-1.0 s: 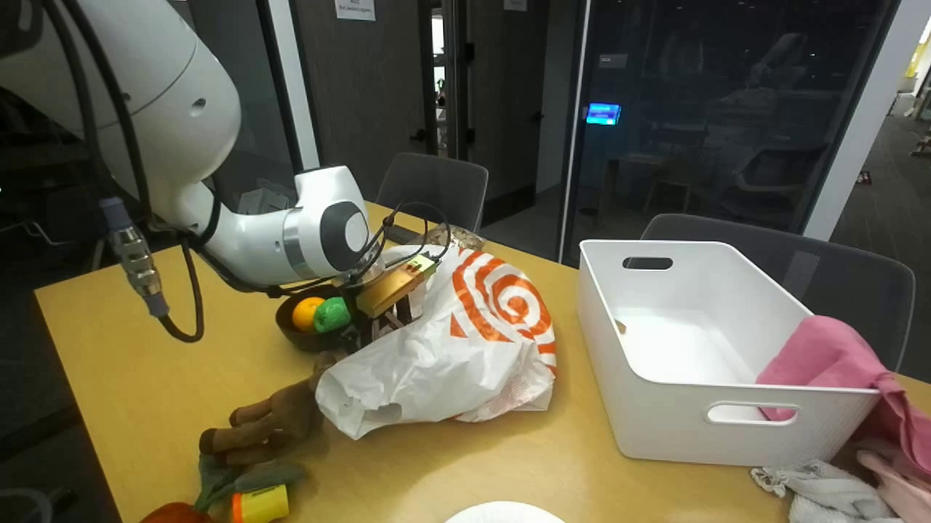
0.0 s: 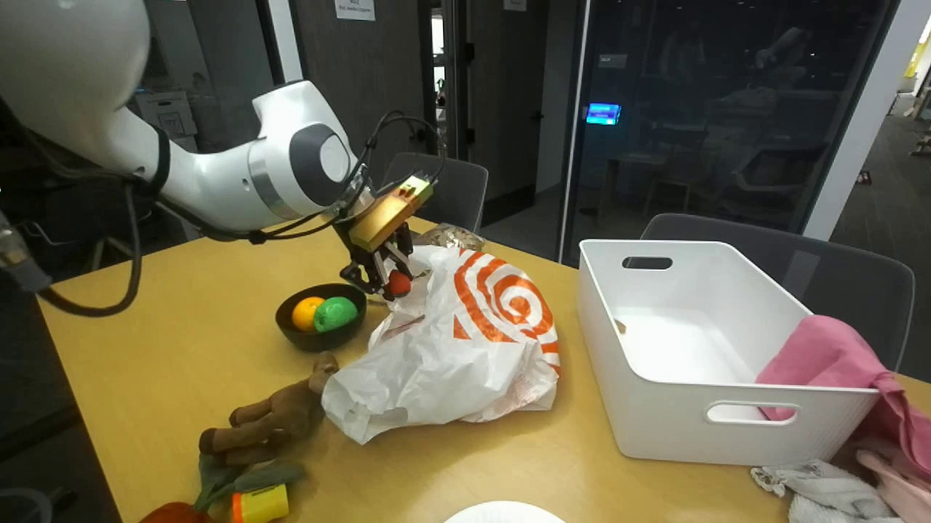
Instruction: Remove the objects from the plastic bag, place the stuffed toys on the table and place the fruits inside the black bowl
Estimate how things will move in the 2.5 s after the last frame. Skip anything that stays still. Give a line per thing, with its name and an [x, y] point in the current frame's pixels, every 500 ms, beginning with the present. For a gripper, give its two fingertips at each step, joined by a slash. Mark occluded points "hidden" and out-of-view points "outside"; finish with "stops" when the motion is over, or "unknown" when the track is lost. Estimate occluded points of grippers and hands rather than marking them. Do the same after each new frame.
small red toy fruit: [399, 283] [362, 288] [325, 294] [298, 300] [307, 311] [308, 325]
gripper: [407, 281]/[392, 299] [328, 300]/[309, 316] [294, 295]/[276, 310] [306, 297]/[291, 314] [317, 301]/[299, 322] [316, 286]/[285, 315]

